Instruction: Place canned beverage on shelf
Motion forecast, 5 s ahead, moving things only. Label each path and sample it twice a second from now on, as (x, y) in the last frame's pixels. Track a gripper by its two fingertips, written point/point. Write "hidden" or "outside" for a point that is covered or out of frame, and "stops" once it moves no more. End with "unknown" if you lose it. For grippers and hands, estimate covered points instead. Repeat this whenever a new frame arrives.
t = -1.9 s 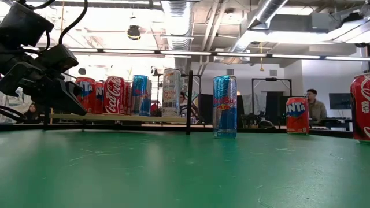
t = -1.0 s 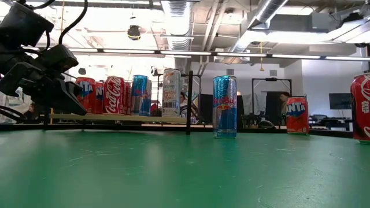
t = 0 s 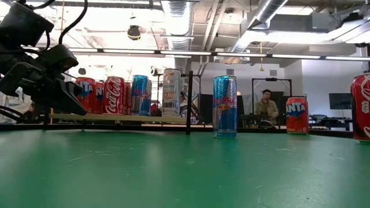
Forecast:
white Celsius can: hidden hidden (200, 56) (196, 64) (192, 72) (193, 81) (202, 91) (199, 95) (195, 95) stops
robot's right gripper: outside outside (217, 27)/(228, 42) (189, 62)/(192, 63) (198, 64)/(196, 65) (221, 56)/(211, 60) (227, 66)/(218, 69) (228, 63)/(218, 66) (227, 31)/(223, 43) (197, 25)/(199, 44) (193, 51)/(196, 67)

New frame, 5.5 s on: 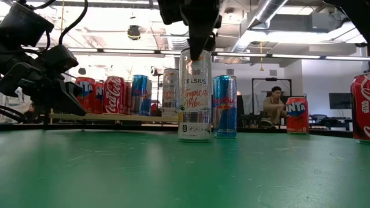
white Celsius can: (195, 95) (179, 88) (164, 81) (169, 85) (174, 87) stops
robot's right gripper: (195, 60)/(198, 73) (190, 56)/(191, 63) (169, 57)/(171, 61) (173, 65)/(176, 67) (178, 68)/(180, 70) (178, 68)/(181, 70) (176, 67)/(178, 69) (174, 66)/(177, 68) stops

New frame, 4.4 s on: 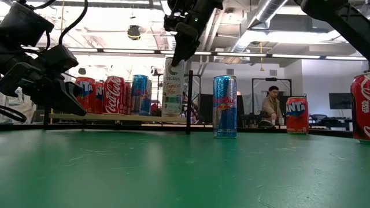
robot's right gripper: (173, 65)/(175, 68) (172, 65)/(175, 68) (170, 65)/(174, 68) (171, 63)/(174, 64) (186, 51)/(188, 55) (185, 65)/(185, 65) (185, 74)/(185, 74) (182, 74)/(182, 74) (204, 68)/(204, 69) (219, 27)/(219, 27) (220, 50)/(222, 53)

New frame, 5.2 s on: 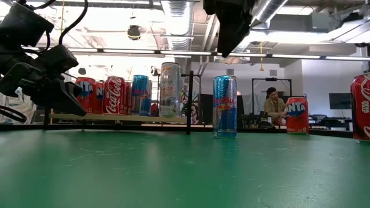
blue and silver Red Bull can: (225, 107) (225, 107) (225, 107) (223, 104) (188, 62) (139, 31) (141, 52) (142, 62) (135, 76) (138, 81) (150, 96)
robot's right gripper: (218, 53)/(223, 58) (217, 62)/(226, 68) (226, 96)/(231, 96) (225, 91)/(228, 92) (194, 45)/(198, 53) (150, 14)/(155, 25) (148, 36)/(153, 45) (149, 49)/(154, 54) (141, 65)/(146, 68) (143, 67)/(147, 69) (143, 67)/(148, 69)

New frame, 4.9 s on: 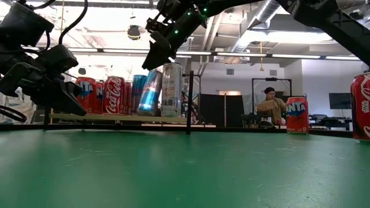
blue and silver Red Bull can: (150, 93) (150, 107) stops
robot's left gripper: (84, 112)/(84, 112) (84, 112)/(84, 112) (84, 112)/(84, 112) (84, 112)/(84, 112) (84, 112)/(84, 112) (90, 108)/(90, 108) (103, 93)/(103, 93) (108, 76)/(108, 76) (131, 62)/(131, 62) (155, 84)/(155, 84) (156, 96)/(156, 96)
robot's right gripper: (143, 67)/(148, 69) (143, 67)/(148, 69) (141, 66)/(147, 69) (144, 57)/(148, 61) (221, 57)/(215, 64) (255, 73)/(245, 80) (240, 48)/(234, 55) (237, 70)/(233, 73) (230, 69)/(229, 68) (226, 75)/(227, 76) (226, 75)/(227, 76)

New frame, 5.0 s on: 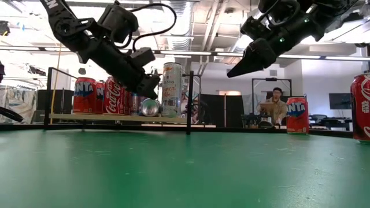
blue and silver Red Bull can: (150, 107) (150, 107) (147, 107) (135, 107) (125, 106) (101, 120) (39, 123) (41, 104) (61, 81) (84, 71) (107, 68)
robot's left gripper: (156, 96)/(156, 96) (156, 92)/(156, 92) (154, 98)/(154, 98) (149, 110)/(149, 110) (131, 70)/(131, 70) (142, 100)/(139, 107) (105, 83)/(83, 75) outside (29, 121)/outside (140, 51)/(145, 47) (141, 57)/(143, 53)
robot's right gripper: (226, 75)/(227, 76) (227, 76)/(227, 76) (227, 76)/(227, 76) (227, 76)/(227, 76) (225, 72)/(225, 72) (226, 73)/(226, 73) (225, 72)/(225, 72) (224, 71)/(225, 72) (223, 68)/(223, 70) (222, 66)/(223, 69) (222, 65)/(222, 68)

